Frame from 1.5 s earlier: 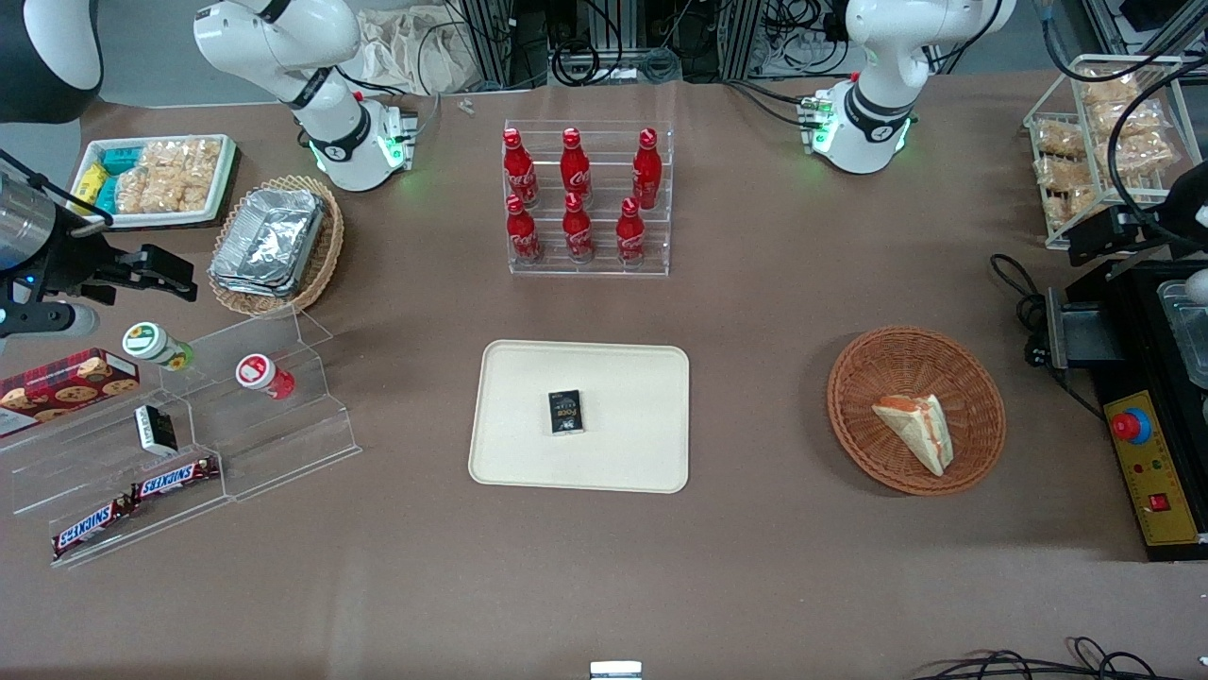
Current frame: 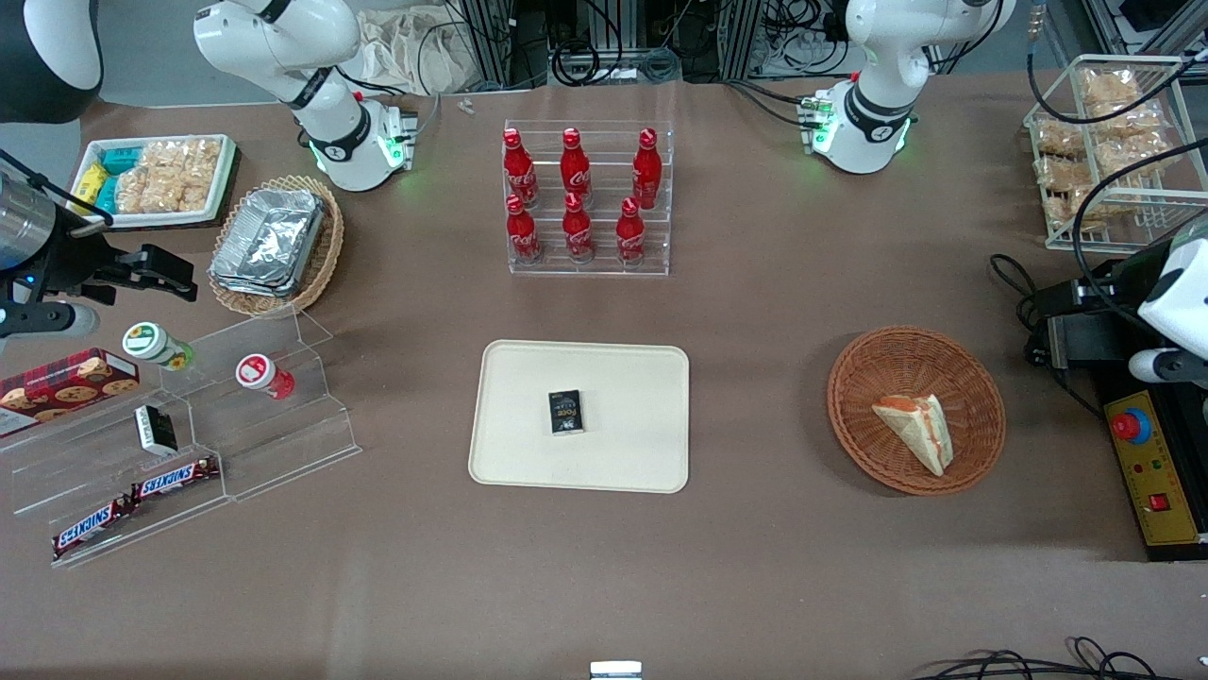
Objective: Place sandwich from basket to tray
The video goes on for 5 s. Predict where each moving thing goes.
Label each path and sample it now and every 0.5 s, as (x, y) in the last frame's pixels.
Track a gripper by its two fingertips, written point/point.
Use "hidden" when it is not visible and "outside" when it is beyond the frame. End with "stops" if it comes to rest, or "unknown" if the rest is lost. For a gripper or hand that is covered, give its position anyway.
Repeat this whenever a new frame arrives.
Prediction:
wrapped triangular sandwich: (917, 429) (917, 429) (917, 429) (917, 429) (917, 429) (942, 387) (931, 355) (828, 362) (695, 385) (659, 404) (668, 421)
gripper: (1040, 319)/(1120, 313) (1005, 323)/(1077, 318) (944, 385)/(1002, 371) (921, 427)/(964, 399) (915, 432)/(946, 409) (940, 384)/(954, 374) (966, 338)/(976, 333) (812, 344)/(824, 345) (700, 361)/(710, 363) (660, 386)/(669, 388) (668, 408)/(677, 409)

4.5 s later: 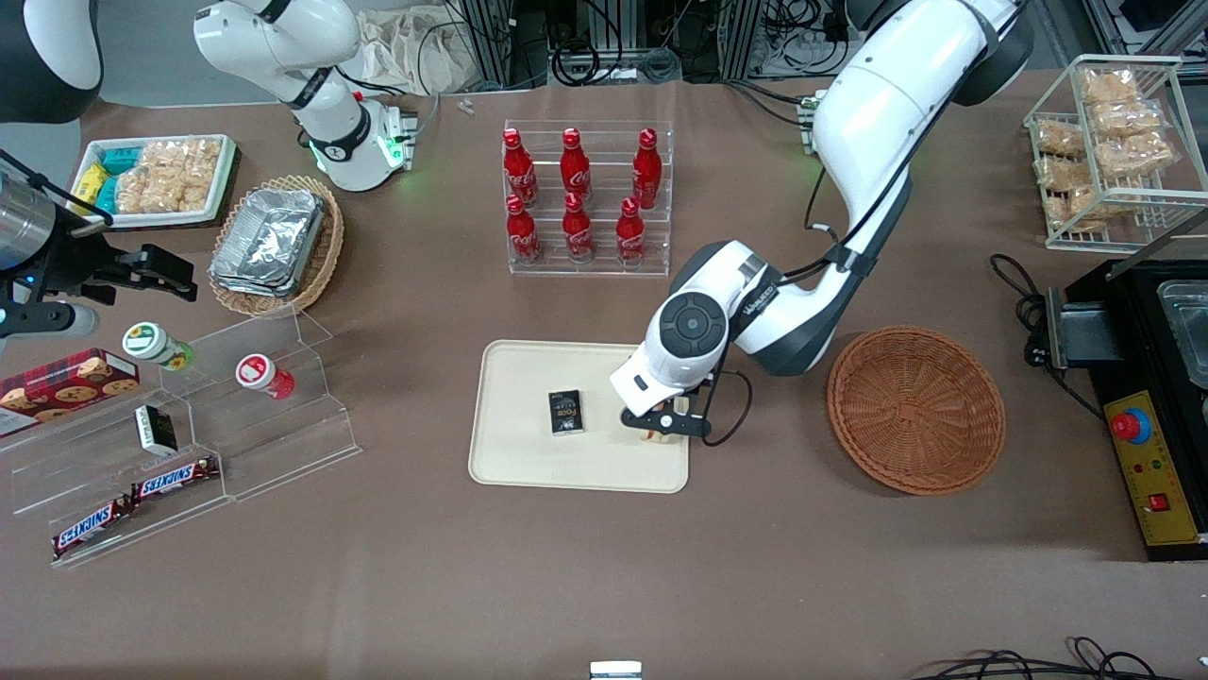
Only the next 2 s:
gripper: (660, 386)/(669, 388) (668, 408)/(677, 409) (659, 403)/(703, 404) (755, 371)/(823, 374) (932, 327)/(1014, 326)

